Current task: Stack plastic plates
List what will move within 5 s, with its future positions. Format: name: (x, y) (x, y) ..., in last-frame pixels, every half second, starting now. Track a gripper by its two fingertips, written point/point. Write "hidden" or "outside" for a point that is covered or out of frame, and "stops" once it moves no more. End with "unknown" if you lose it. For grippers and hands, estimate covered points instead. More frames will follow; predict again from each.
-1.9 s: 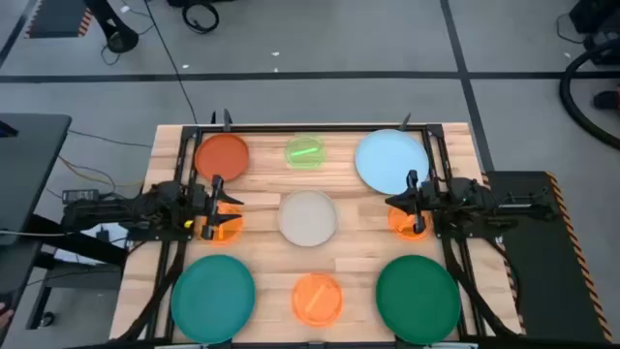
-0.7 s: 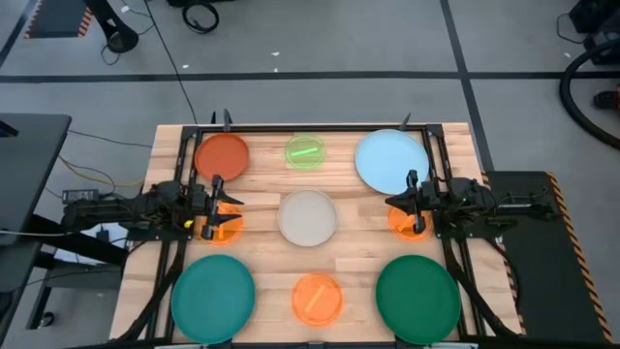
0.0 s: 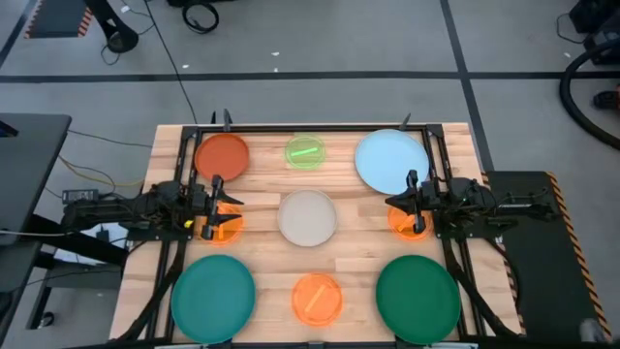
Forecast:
light grey plate: (307, 217) (307, 217) (307, 217) (307, 217) (307, 217) (307, 217) (307, 217) (307, 217) (310, 215) (316, 211) (322, 211)
robot's left gripper: (244, 204)/(242, 216) (244, 204)/(242, 216) (244, 204)/(242, 216) (244, 204)/(242, 216) (244, 204)/(242, 216) (244, 204)/(242, 216) (239, 198)/(237, 210) (236, 197)/(233, 210) (274, 204)/(273, 216) (289, 213)/(287, 225) (306, 208)/(301, 226)
robot's right gripper: (385, 201)/(385, 200) (385, 201)/(385, 200) (385, 200)/(385, 199) (393, 190)/(394, 190) (383, 200)/(383, 200) (346, 231)/(346, 226) (336, 250)/(332, 236) (331, 247)/(326, 235) (330, 243)/(325, 234) (326, 237)/(326, 237) (333, 232)/(333, 232)

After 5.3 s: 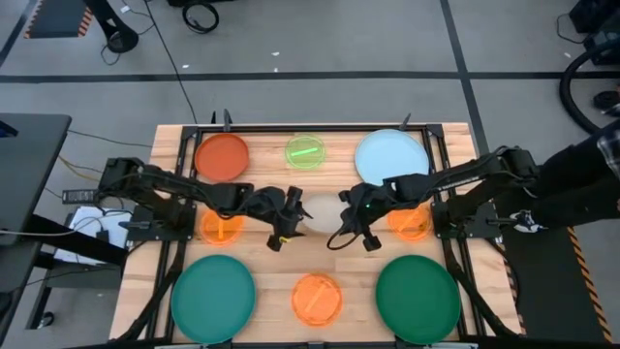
light grey plate: (326, 211) (323, 209) (319, 206) (316, 204) (254, 159) (222, 155) stops
robot's left gripper: (312, 218)/(306, 234) (309, 217)/(304, 229) (307, 223)/(304, 229) (302, 225)/(302, 226) (264, 183)/(265, 184) (236, 171)/(237, 172) (238, 166)/(238, 166) (238, 165)/(242, 168) (255, 180)/(261, 189) (265, 258)/(267, 270) (247, 313)/(247, 327)
robot's right gripper: (339, 235)/(339, 234) (336, 235)/(336, 234) (332, 234)/(332, 233) (331, 226)/(329, 219) (344, 218)/(342, 203) (335, 232)/(333, 219) (332, 235)/(330, 222) (331, 236)/(330, 220) (331, 235)/(331, 220) (338, 264)/(338, 248) (335, 314)/(337, 298)

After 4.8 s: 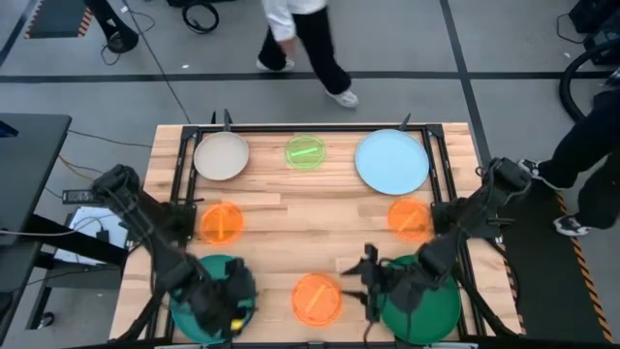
dark green plate: (418, 299) (418, 299) (418, 299) (418, 299) (417, 298) (410, 299) (391, 298) (360, 276) (335, 262) (329, 256) (308, 244)
robot's left gripper: (258, 297)/(258, 311) (232, 325)/(231, 340) (222, 334)/(221, 347) (221, 344)/outside (218, 347)/outside (218, 347)/outside (275, 325)/(267, 342) (299, 307)/(291, 324) (310, 278)/(302, 293) (306, 277)/(301, 286) (297, 276)/(297, 277)
robot's right gripper: (339, 294)/(339, 277) (337, 339)/(343, 324) (373, 331)/(384, 323) (377, 317)/(386, 311) (380, 319)/(387, 315) (381, 330)/(381, 330) (380, 336)/(380, 336) (363, 318)/(363, 318) (343, 297)/(343, 297) (339, 291)/(339, 290) (340, 288)/(338, 281)

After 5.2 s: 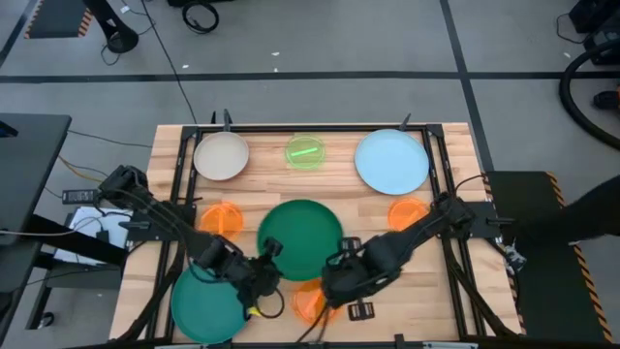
dark green plate: (300, 239) (232, 268) (214, 279) (214, 285) (210, 299) (214, 291) (220, 288) stops
robot's left gripper: (281, 277)/(281, 277) (222, 306)/(222, 307) (206, 319)/(206, 320) (209, 323)/(209, 325) (201, 334)/(201, 335) (203, 332)/(202, 333) (209, 330)/(207, 335) (225, 319)/(223, 326) (238, 313)/(238, 331) (239, 315)/(239, 334) (242, 311)/(245, 326)

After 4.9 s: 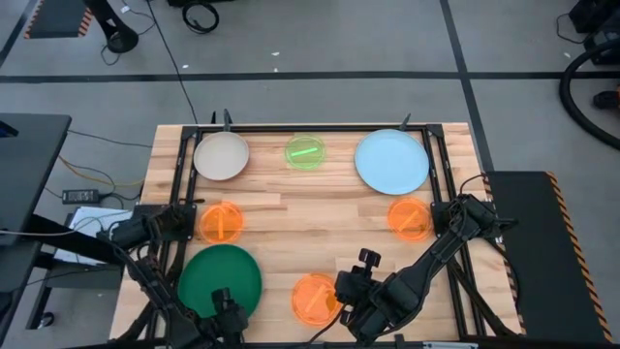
dark green plate: (220, 288) (237, 271) (257, 274) (314, 237) (345, 211) (334, 192) (327, 174) (334, 172) (363, 166) (398, 160) (394, 159)
robot's left gripper: (242, 310)/(245, 327) (243, 312)/(243, 313) (255, 322)/(254, 325) (313, 269)/(312, 271) (328, 248)/(327, 250) (314, 215)/(313, 217) (309, 204)/(308, 206) (312, 199)/(311, 201) (298, 168)/(296, 177) (276, 147)/(278, 155) (258, 142)/(263, 149)
robot's right gripper: (341, 285)/(343, 277) (343, 286)/(345, 277) (345, 294)/(347, 284) (352, 291)/(353, 275) (372, 265)/(376, 249) (355, 226)/(354, 211) (340, 214)/(338, 200) (340, 202)/(339, 197) (365, 187)/(366, 185) (383, 183)/(383, 181) (379, 186)/(381, 181)

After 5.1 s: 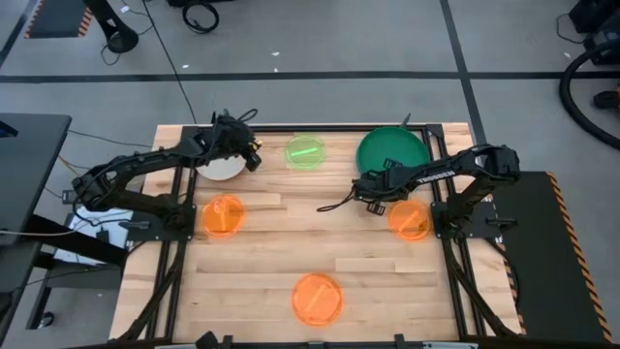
light grey plate: (221, 156) (221, 156) (221, 156) (221, 156) (221, 156) (245, 170) (272, 186) (294, 200) (301, 209) (307, 215) (308, 212)
robot's left gripper: (256, 140)/(261, 147) (248, 150)/(254, 156) (244, 159)/(250, 165) (239, 155)/(251, 165) (239, 161)/(250, 170) (241, 172)/(245, 175) (260, 186)/(260, 188) (290, 223)/(290, 224) (287, 238)/(286, 239) (292, 238)/(292, 239) (296, 226)/(293, 231)
robot's right gripper: (379, 187)/(381, 181) (378, 187)/(384, 174) (378, 187)/(386, 174) (368, 186)/(376, 171) (357, 189)/(364, 174) (356, 198)/(361, 183) (345, 219)/(343, 202) (333, 236)/(327, 220) (328, 237)/(320, 224) (329, 235)/(322, 226) (328, 228)/(326, 226)

